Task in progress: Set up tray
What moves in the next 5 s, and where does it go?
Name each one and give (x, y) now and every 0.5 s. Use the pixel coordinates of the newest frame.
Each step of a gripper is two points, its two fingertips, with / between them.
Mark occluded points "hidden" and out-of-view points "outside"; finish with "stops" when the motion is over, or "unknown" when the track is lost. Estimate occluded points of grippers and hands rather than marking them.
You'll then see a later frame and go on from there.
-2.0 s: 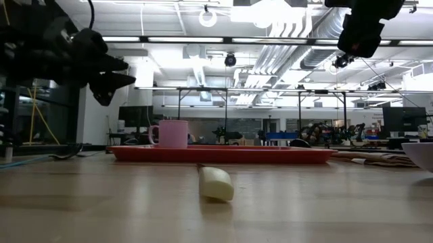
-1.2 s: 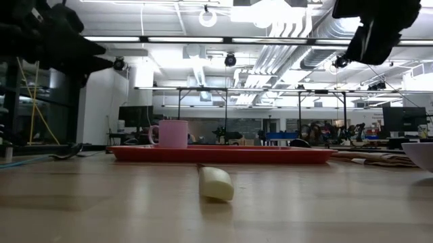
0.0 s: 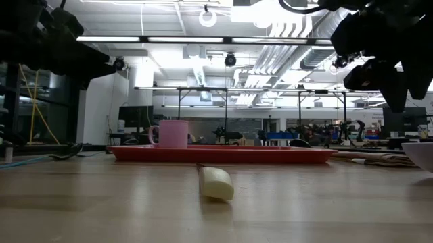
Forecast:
pale pink plate: (425, 157) (425, 157) (425, 157) (425, 157) (423, 157) (419, 159) (411, 147) (401, 74) (336, 50) (266, 49) (238, 71)
robot's left gripper: (115, 71)/(107, 60) (117, 72)/(109, 60) (116, 79)/(108, 68) stops
robot's right gripper: (419, 99)/(402, 109) outside/(416, 127) (429, 126)/(410, 133) outside/(416, 157) (427, 156)/(418, 158) (425, 157)/(425, 157) outside (425, 99)/(425, 99) (325, 71)/(325, 71) (290, 80)/(290, 80) (281, 86)/(281, 86)

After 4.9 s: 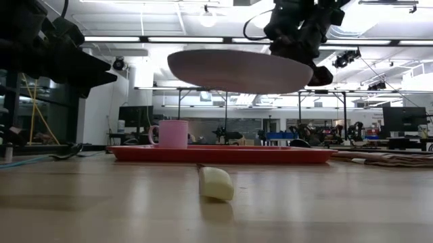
pale pink plate: (240, 71) (228, 82) (221, 105) (221, 120) (219, 128) (216, 135) (215, 140) (215, 143) (216, 146) stops
robot's right gripper: (282, 86)/(282, 86) (275, 90)/(275, 90) (265, 113)/(265, 113) (266, 120)/(266, 120) (262, 133)/(262, 133) (259, 139)/(259, 139) (260, 144)/(260, 144) (259, 146)/(259, 146) (259, 147)/(259, 147) (255, 144)/(259, 147) (255, 135)/(261, 139)

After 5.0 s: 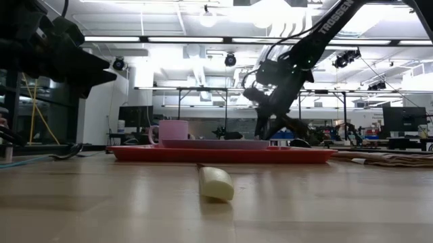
robot's left gripper: (115, 78)/(107, 65) (114, 66)/(103, 51) (109, 52)/(96, 33) (91, 45)/(73, 21) (64, 37)/(42, 5) (49, 39)/(30, 7) (4, 38)/outside outside outside outside outside
robot's right gripper: (255, 135)/(261, 139) (258, 94)/(263, 99) (263, 64)/(266, 70) (271, 68)/(273, 73) (308, 82)/(309, 88) (325, 76)/(325, 83) (330, 68)/(329, 76) stops

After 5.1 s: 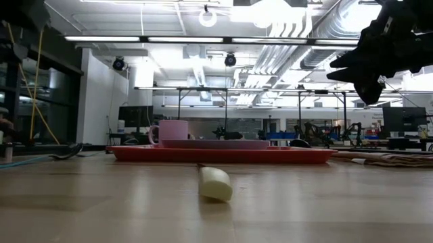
dark pink bowl: hidden hidden hidden hidden hidden hidden (33, 32) (99, 37) (158, 53) (190, 69) (202, 83)
robot's left gripper: outside outside outside outside outside outside outside (79, 47)/(80, 46) (128, 63)/(129, 63) (161, 70)/(162, 70) (174, 74)/(174, 73)

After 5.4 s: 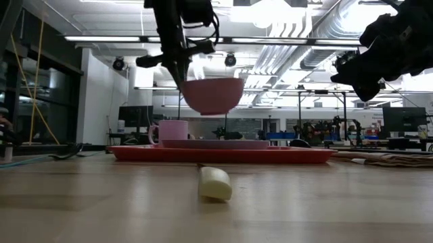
dark pink bowl: (212, 95) (213, 98) (214, 104) (215, 119) (216, 122) (216, 126) (216, 131) stops
robot's left gripper: (182, 91)/(182, 90) (183, 96)/(184, 96) (184, 96)/(184, 96) (184, 113)/(185, 113) (185, 114)/(186, 113) (185, 120)/(185, 120) (185, 124)/(185, 124) (184, 127)/(185, 127) stops

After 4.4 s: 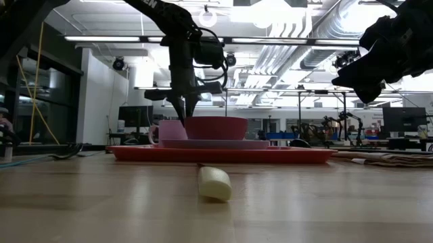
robot's left gripper: (183, 127)/(187, 127) (182, 127)/(187, 127) (182, 127)/(186, 127) (182, 127)/(187, 127) (182, 127)/(187, 127) (184, 127)/(188, 127) (184, 127)/(189, 127) (184, 127)/(188, 127) (182, 127)/(190, 126) (178, 120)/(197, 118) (180, 70)/(197, 61)

